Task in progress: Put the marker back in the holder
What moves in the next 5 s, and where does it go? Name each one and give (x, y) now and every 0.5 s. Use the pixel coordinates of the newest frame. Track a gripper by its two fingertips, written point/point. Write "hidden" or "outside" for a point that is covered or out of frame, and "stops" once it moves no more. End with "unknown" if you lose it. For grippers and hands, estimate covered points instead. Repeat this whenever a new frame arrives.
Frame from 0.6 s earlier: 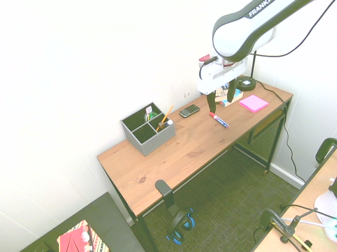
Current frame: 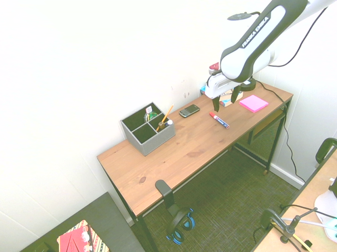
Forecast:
marker with red cap: (220, 120) (220, 120) (220, 120) (219, 120) (219, 121) (219, 121) (180, 113) (160, 125) (148, 133) (149, 136) (150, 137)
robot gripper: (217, 112)/(233, 103) (216, 117)/(230, 109) (216, 122)/(228, 115) (216, 126)/(226, 120) (217, 125)/(223, 122) (218, 124)/(222, 122) (180, 114)/(184, 111) (159, 126)/(164, 124) (146, 134)/(152, 133) (147, 137)/(154, 136) (147, 139)/(155, 138)

